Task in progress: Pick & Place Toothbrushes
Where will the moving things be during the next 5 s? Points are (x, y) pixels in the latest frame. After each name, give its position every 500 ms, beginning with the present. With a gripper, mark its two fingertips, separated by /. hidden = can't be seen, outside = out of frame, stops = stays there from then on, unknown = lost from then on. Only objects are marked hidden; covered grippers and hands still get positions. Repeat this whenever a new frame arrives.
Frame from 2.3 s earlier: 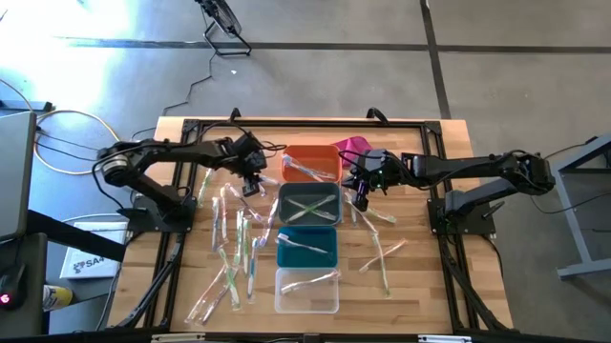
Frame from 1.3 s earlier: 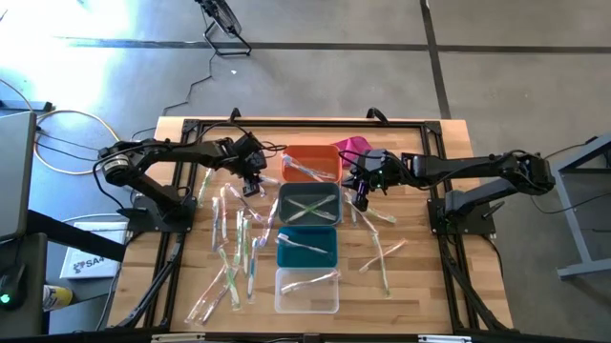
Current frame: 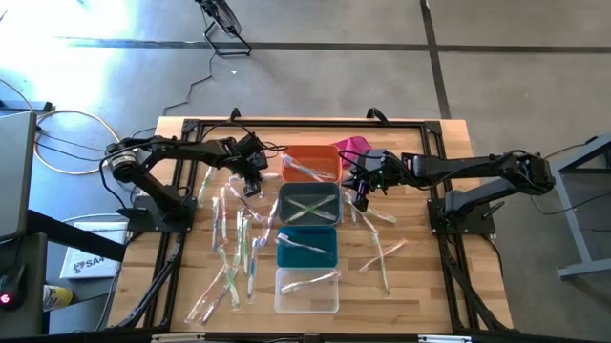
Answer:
wrapped blue toothbrush: (255, 177) (260, 170) (265, 163) (270, 155) (281, 155) (293, 154) (302, 154) (305, 159) (306, 162) stops
robot's left gripper: (260, 181)/(260, 184) (248, 179)/(249, 181) (253, 159)/(253, 161) (276, 155)/(276, 157) (291, 148)/(291, 150) (305, 148)/(305, 150) (310, 153)/(310, 155) (310, 155)/(311, 158) (313, 162)/(313, 164) (313, 163)/(313, 166) (314, 166)/(314, 169)

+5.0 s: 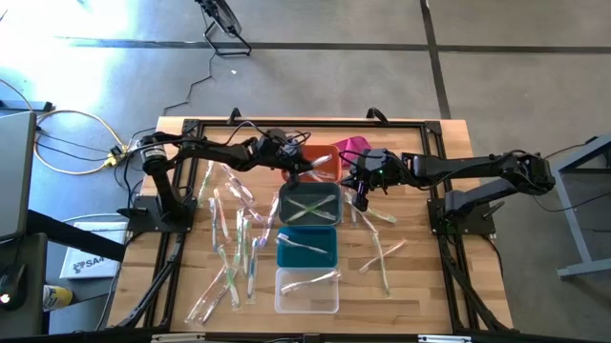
robot's left gripper: (314, 166)/(314, 169) (313, 163)/(315, 171) (310, 160)/(311, 165) (295, 168)/(295, 169) (281, 176)/(281, 176) (264, 193)/(264, 194) (242, 188)/(242, 188) (241, 188)/(241, 188) (247, 190)/(247, 190) stops
robot's right gripper: (342, 183)/(342, 182) (342, 183)/(342, 182) (342, 183)/(342, 182) (342, 183)/(342, 183) (342, 183)/(342, 183) (341, 183)/(341, 182) (341, 182)/(341, 182) (341, 182)/(341, 182) (340, 179)/(340, 179) (354, 168)/(354, 168) (382, 166)/(383, 166)

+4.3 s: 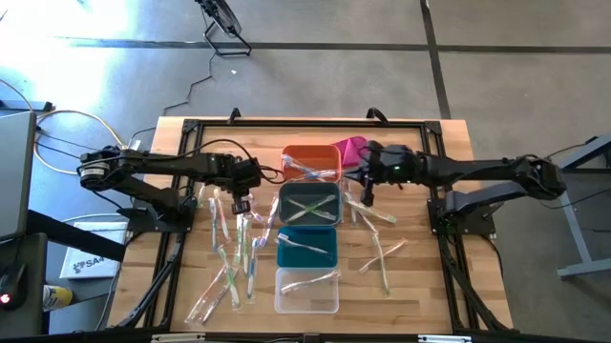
wrapped purple toothbrush: (238, 182) (238, 182) (238, 182) (238, 181) (241, 178) (243, 174) (243, 172) (245, 173) (245, 169) stops
robot's left gripper: (248, 190)/(248, 190) (250, 189)/(250, 189) (250, 197)/(250, 197) (246, 195)/(246, 195) (252, 183)/(252, 183) (254, 167)/(254, 167) (259, 183)/(259, 183) (260, 182)/(260, 182) (266, 170)/(266, 170) (261, 162)/(261, 162) (254, 162)/(254, 162)
robot's right gripper: (344, 174)/(344, 173) (376, 164)/(376, 164) (382, 169)/(382, 169) stops

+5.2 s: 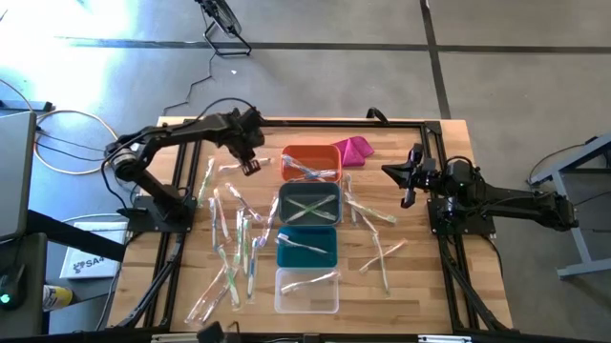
wrapped purple toothbrush: (244, 165) (244, 165) (244, 165) (244, 165) (244, 165) (244, 165) (244, 165) (241, 165) (242, 155) (261, 142) (285, 173)
robot's left gripper: (251, 159)/(251, 159) (245, 157)/(245, 158) (243, 152)/(246, 160) (243, 152)/(246, 160) (246, 157)/(249, 165) (245, 164)/(248, 171) (246, 166)/(248, 169) (245, 167)/(245, 169) (243, 155)/(244, 157) (261, 140)/(262, 141) (285, 174)/(285, 175)

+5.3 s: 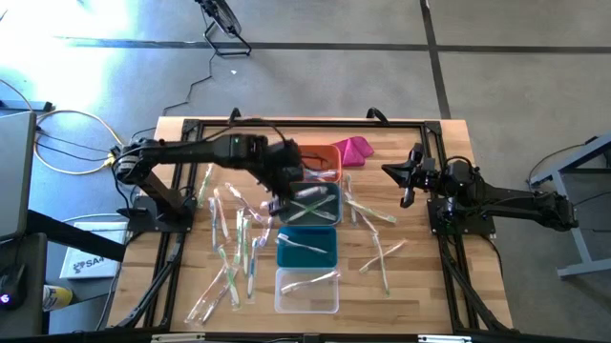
wrapped purple toothbrush: (293, 197) (304, 231) (306, 237) (306, 237) (306, 241) (308, 247) stops
robot's left gripper: (292, 197)/(293, 199) (305, 229)/(305, 231) (307, 239)/(307, 241) (307, 239)/(307, 241) (306, 244)/(307, 246) (307, 242)/(308, 248) (306, 239)/(307, 246) (293, 220)/(293, 224) (294, 194)/(294, 198) (294, 192)/(295, 195) (294, 184)/(294, 188)

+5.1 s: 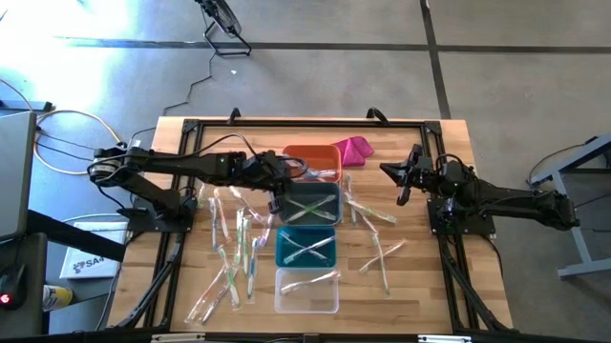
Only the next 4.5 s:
robot's left gripper: (292, 182)/(293, 185) (249, 171)/(251, 174) (212, 162)/(215, 164) (211, 171)/(214, 173) (205, 179)/(208, 180) (206, 173)/(209, 174) (203, 169)/(212, 172) (203, 177)/(211, 180) (205, 182)/(213, 184) (210, 183)/(211, 183)

